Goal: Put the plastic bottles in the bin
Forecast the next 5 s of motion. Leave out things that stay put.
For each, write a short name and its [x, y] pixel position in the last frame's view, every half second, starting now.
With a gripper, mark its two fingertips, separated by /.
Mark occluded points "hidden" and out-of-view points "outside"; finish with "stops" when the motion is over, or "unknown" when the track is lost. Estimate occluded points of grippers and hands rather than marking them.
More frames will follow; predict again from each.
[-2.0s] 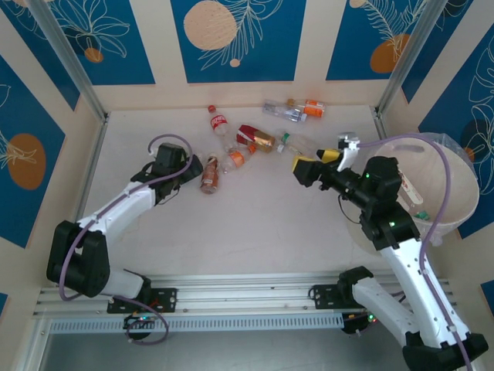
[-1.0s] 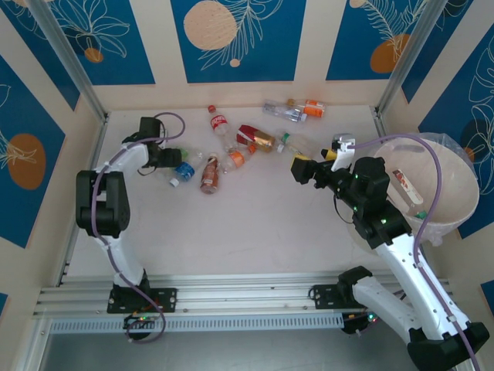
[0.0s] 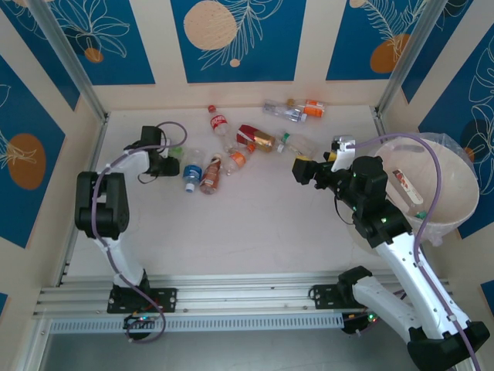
clear bottle with lime green label: [173, 158] [201, 151] [229, 144] [250, 151] [266, 160] [268, 162] [290, 157] [343, 150] [394, 145] hidden hidden
robot's left gripper: [165, 171]/[175, 171] [176, 155]/[187, 154] [226, 155]/[233, 159] [246, 163]/[249, 167] [262, 176]/[261, 182] [263, 176]/[262, 182] [255, 163]/[262, 179] [230, 154]/[251, 164] [223, 154]/[246, 163] [214, 151]/[239, 158] [205, 151]/[231, 154]
robot's right gripper: [297, 158]/[324, 154] [291, 155]/[317, 151] [274, 153]/[293, 150] [264, 156]/[277, 148] [257, 157]/[268, 145] [260, 155]/[265, 147] [275, 149]/[286, 145] [334, 137]/[352, 134] [394, 133]/[417, 137] [428, 160]/[448, 171] [424, 169]/[459, 190]

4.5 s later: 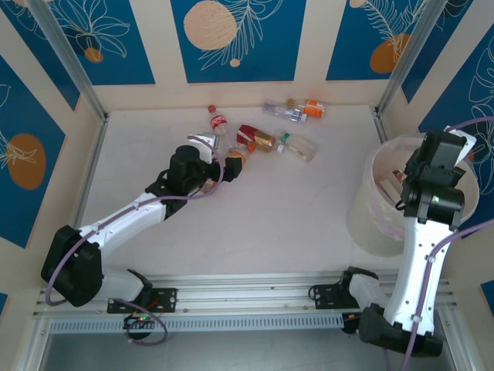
clear bottle with blue label: hidden hidden hidden [193, 169] [193, 169] [192, 170] [192, 170] [196, 167] [201, 163] [212, 158] [239, 157]
robot's left gripper: [214, 151]/[239, 158] [206, 151]/[232, 154] [196, 156]/[222, 155] [175, 165]/[198, 157] [180, 172]/[200, 168] [183, 177]/[202, 174] [185, 180]/[203, 178] [185, 180]/[200, 178] [185, 172]/[200, 171] [211, 163]/[222, 165] [239, 165]/[245, 172]
robot's right gripper: [429, 159]/[449, 169] [423, 169]/[458, 191] [409, 159]/[443, 180] [383, 146]/[417, 163] [361, 144]/[391, 155] [357, 145]/[386, 156] [353, 147]/[382, 158] [344, 148]/[371, 153] [318, 152]/[341, 147] [275, 158]/[296, 151] [261, 153]/[278, 147]

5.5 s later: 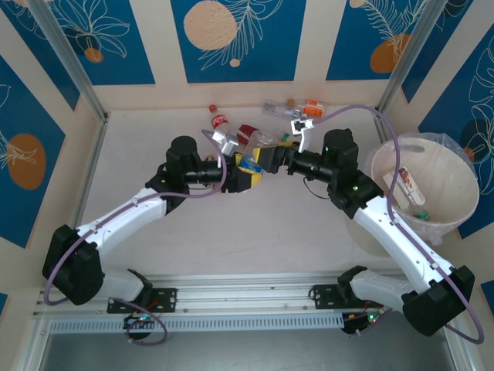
clear bottle with blue label: [254, 157] [261, 160] [265, 161] [275, 162] [300, 159] [337, 154] [377, 149] [401, 147] hidden hidden hidden
robot's left gripper: [257, 166]/[261, 176] [267, 168]/[270, 179] [264, 165]/[271, 180] [254, 160]/[268, 176] [235, 153]/[258, 165] [230, 154]/[254, 164] [226, 154]/[251, 162] [226, 159]/[250, 167] [225, 158]/[250, 166] [226, 155]/[251, 161] [212, 157]/[239, 159]
robot's right gripper: [254, 151]/[270, 147] [253, 151]/[264, 147] [255, 151]/[265, 148] [264, 149]/[276, 148] [291, 145]/[307, 144] [332, 139]/[353, 140] [371, 134]/[396, 138] [413, 139]/[438, 148] [426, 142]/[461, 161] [418, 142]/[452, 163] [393, 137]/[425, 154]

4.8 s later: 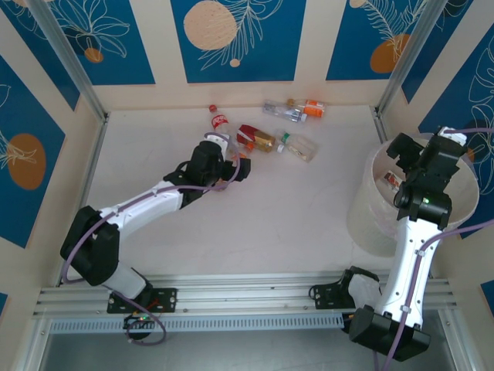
clear square bottle with green neck band: [299, 145] [299, 145] [299, 145] [299, 145] [299, 146] [295, 147] [299, 117] [341, 114] [396, 134] [440, 177] hidden
robot's left gripper: [219, 157]/[245, 161] [201, 161]/[227, 157] [190, 176]/[216, 169] [182, 181]/[207, 172] [177, 183]/[202, 174] [178, 183]/[202, 173] [183, 183]/[206, 173] [185, 182]/[208, 171] [187, 186]/[210, 175] [190, 180]/[212, 170] [190, 180]/[213, 169]
robot's right gripper: [406, 140]/[439, 160] [341, 122]/[373, 127] [282, 132]/[309, 131] [291, 141]/[316, 133] [293, 146]/[313, 138] [288, 153]/[300, 149] [292, 124]/[306, 119] [324, 122]/[341, 120] [385, 136]/[404, 143] [424, 179]/[439, 195] [435, 181]/[456, 213]

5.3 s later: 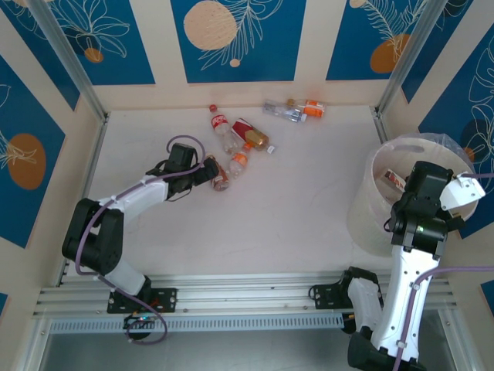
brown coffee bottle: [218, 172] [218, 172] [218, 172] [218, 172] hidden hidden [244, 153] [258, 150] [268, 156] [285, 158] [312, 161]
robot's left gripper: [190, 180]/[213, 169] [193, 184]/[216, 175] [204, 181]/[229, 174] [208, 178]/[230, 174] [209, 186]/[226, 184] [211, 182]/[225, 181] [239, 172]/[249, 175] [253, 170]/[260, 175] [261, 173]/[267, 180] [259, 170]/[271, 183] [238, 167]/[259, 174]
robot's right gripper: [434, 179]/[455, 213] [416, 161]/[441, 190] [346, 150]/[371, 155] [320, 154]/[347, 153] [320, 151]/[349, 151] [315, 147]/[343, 148] [285, 147]/[308, 149] [260, 148]/[279, 151] [264, 138]/[272, 142] [282, 138]/[288, 139] [309, 141]/[317, 142]

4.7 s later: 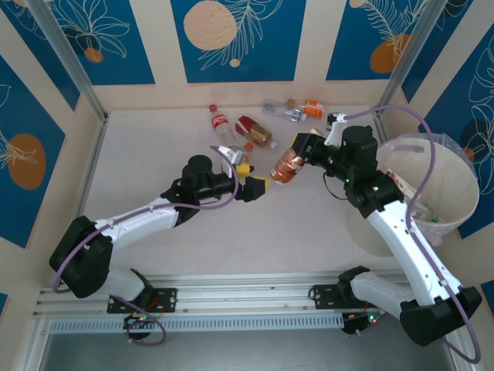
brown coffee bottle: [294, 158] [323, 163] [371, 160] [400, 158] [408, 160] [403, 166] hidden hidden [406, 173] stops
robot's left gripper: [254, 168]/[269, 180] [229, 167]/[252, 171] [221, 167]/[245, 169] [218, 168]/[243, 170] [218, 168]/[242, 170] [218, 168]/[242, 170] [211, 170]/[235, 169] [206, 173]/[229, 169] [210, 174]/[234, 172] [221, 171]/[245, 173] [228, 172]/[243, 174]
robot's right gripper: [294, 137]/[301, 139] [322, 141]/[331, 141] [375, 145]/[387, 146] [435, 135]/[446, 142] [428, 135]/[435, 143] [421, 133]/[439, 161] [432, 133]/[453, 163] [363, 113]/[392, 125] [306, 123]/[334, 123] [289, 143]/[315, 142] [291, 147]/[318, 146]

